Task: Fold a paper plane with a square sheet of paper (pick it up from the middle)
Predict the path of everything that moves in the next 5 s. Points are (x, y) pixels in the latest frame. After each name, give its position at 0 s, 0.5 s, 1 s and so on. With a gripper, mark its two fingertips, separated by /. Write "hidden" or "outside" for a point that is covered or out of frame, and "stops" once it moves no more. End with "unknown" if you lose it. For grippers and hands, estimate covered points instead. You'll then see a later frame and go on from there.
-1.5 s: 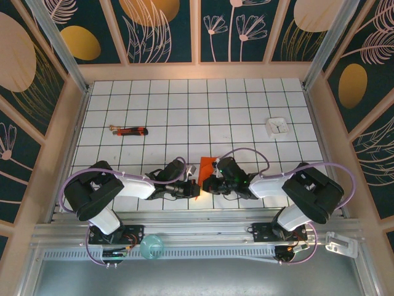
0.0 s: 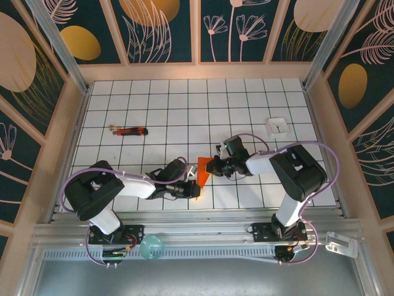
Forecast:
orange paper plane: (206, 171) (206, 171) (206, 171) (206, 171) (206, 171) (205, 171) (202, 169) (202, 169) (202, 169) (197, 164) (181, 151)
robot's left gripper: (199, 195)/(199, 195) (199, 195)/(199, 195) (200, 194)/(200, 194) (200, 194)/(200, 194) (200, 194)/(200, 194) (199, 192)/(201, 192) (184, 165)/(190, 162) (192, 165)/(198, 163) (196, 167)/(201, 165) (197, 166)/(197, 166) (181, 149)/(182, 149)
robot's right gripper: (207, 170)/(207, 170) (208, 162)/(208, 162) (222, 144)/(222, 144) (209, 171)/(209, 171) (212, 167)/(212, 167) (227, 147)/(227, 147) (210, 170)/(210, 170) (208, 171)/(208, 171) (208, 171)/(208, 171) (209, 170)/(209, 170) (222, 157)/(225, 158)

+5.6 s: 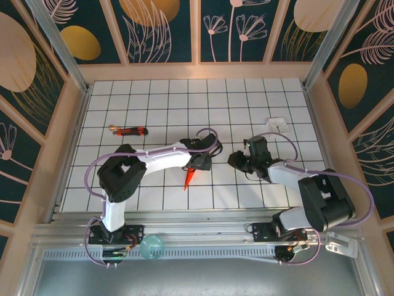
orange paper plane: (196, 162) (197, 163) (197, 163) (196, 162) (195, 162) (193, 161) (201, 161) (207, 165) (207, 165) (205, 164) (203, 162)
robot's left gripper: (198, 162)/(202, 163) (205, 161)/(213, 162) (193, 159)/(204, 162) (191, 161)/(201, 164) (192, 163)/(198, 164) (195, 161)/(195, 161) (197, 155)/(197, 155) (202, 159)/(203, 159) (203, 159)/(203, 159) (193, 162)/(194, 162) (192, 158)/(193, 158)
robot's right gripper: (229, 160)/(232, 162) (217, 166)/(220, 167) (218, 164)/(219, 166) (220, 166)/(221, 167) (220, 166)/(221, 167) (220, 166)/(221, 167) (220, 163)/(222, 164) (213, 164)/(216, 166) (211, 167)/(212, 167) (215, 161)/(215, 161) (215, 161)/(215, 161)

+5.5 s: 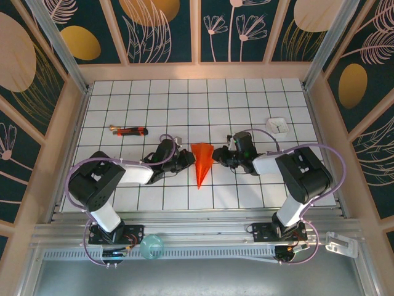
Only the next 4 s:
robot's left gripper: (194, 159)/(195, 158) (193, 159)/(196, 157) (190, 159)/(193, 158) (188, 162)/(190, 161) (186, 165)/(189, 163) (182, 159)/(192, 155) (139, 131)/(159, 125) (100, 146)/(122, 139) (101, 137)/(123, 131)
robot's right gripper: (212, 156)/(213, 157) (210, 153)/(212, 154) (211, 154)/(213, 155) (212, 155)/(214, 156) (213, 154)/(214, 155) (215, 148)/(218, 149) (247, 124)/(267, 130) (270, 140)/(291, 146) (271, 135)/(291, 141)

